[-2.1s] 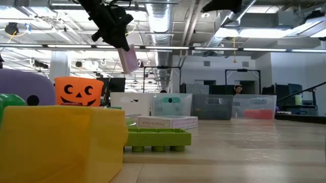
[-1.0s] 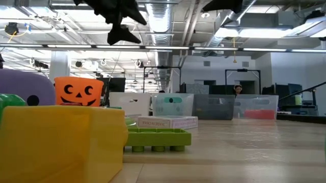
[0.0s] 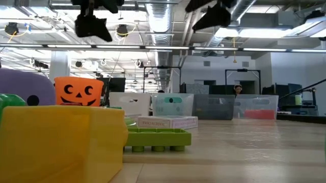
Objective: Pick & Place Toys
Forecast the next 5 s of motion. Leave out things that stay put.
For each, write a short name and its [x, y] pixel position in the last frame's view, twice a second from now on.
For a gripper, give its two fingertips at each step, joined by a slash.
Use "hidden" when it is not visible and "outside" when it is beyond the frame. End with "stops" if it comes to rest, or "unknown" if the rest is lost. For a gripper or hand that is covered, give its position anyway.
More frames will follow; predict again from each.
red toy block: [73, 116] [73, 116] [73, 116] [73, 116] [73, 116] [73, 116] [73, 116] [82, 104] [106, 70] [132, 29] hidden
dark green toy block: [106, 121] [106, 121] [106, 121] [106, 121] [106, 121] [106, 121] [106, 121] [112, 122] [117, 123] stops
lime curved toy block: [120, 125] [120, 125] [120, 125] [120, 125] [120, 125] [120, 125] [123, 125] [126, 125] stops
lime flat studded block: [152, 139] [152, 139] [152, 139] [152, 139] [152, 139] [152, 139] [152, 139] [157, 140] [162, 141] stops
robot's left gripper: [111, 43]/[117, 17] [88, 73]/[107, 45] [68, 90]/[95, 73] [70, 94]/[95, 81] [65, 105]/[90, 95] [61, 116]/[87, 107] [63, 115]/[78, 110] [63, 112]/[74, 107] [115, 61]/[124, 52] [134, 22]/[140, 13] outside
robot's right gripper: [184, 12]/[191, 30] [182, 19]/[182, 37] [200, 16]/[189, 34] [193, 16]/[186, 35] [191, 20]/[185, 38] [191, 21]/[186, 39] [192, 21]/[187, 39] [192, 21]/[187, 39] [191, 8]/[187, 30] outside outside

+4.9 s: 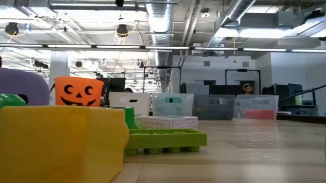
robot's right gripper: outside outside outside outside outside outside outside outside outside [207, 8]/[214, 11] [205, 58]/[210, 59]

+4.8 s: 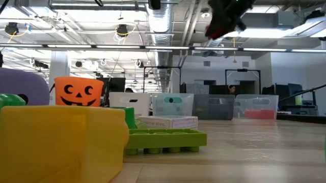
red toy block: [214, 32] [214, 89] [211, 105] [207, 111] stops
robot's left gripper: outside outside outside outside outside outside [143, 20]/outside [135, 84]/[97, 63] [121, 118]/[63, 110] [109, 130]/[59, 135] [96, 135]/[48, 143]
robot's right gripper: [206, 38]/[212, 41] [208, 78]/[215, 77] [206, 74]/[212, 76] [199, 11]/[195, 23] outside outside outside outside stops

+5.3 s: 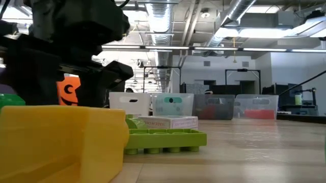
robot's left gripper: [97, 134]/[70, 138] [159, 60]/[152, 55] outside outside outside outside outside outside outside outside outside

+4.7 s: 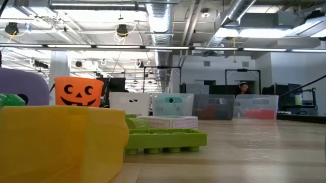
dark green toy block: hidden hidden hidden hidden hidden hidden hidden [242, 25] [251, 74] [244, 96] [238, 113]
robot's right gripper: outside outside outside outside outside outside outside [242, 31]/[252, 30] [243, 76]/[251, 77] [233, 85]/[245, 88] [216, 28]/[223, 42]

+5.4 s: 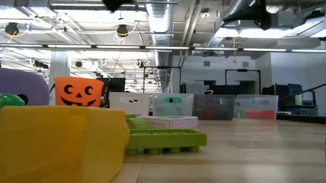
lime curved toy block: [128, 125] [128, 125] [128, 125] [128, 125] [128, 125] [126, 107] [139, 34] hidden hidden hidden hidden
robot's left gripper: [134, 6]/outside [118, 85]/[101, 74] [117, 117]/[98, 116] [128, 130]/[111, 132] [120, 131]/[106, 132] [121, 119]/[116, 113] [137, 42]/[136, 30] outside outside outside outside
robot's right gripper: outside/[222, 21] [215, 5]/[223, 30] [215, 4]/[223, 29] [214, 4]/[223, 29] [211, 8]/[220, 32] outside/[213, 20] outside outside outside outside outside

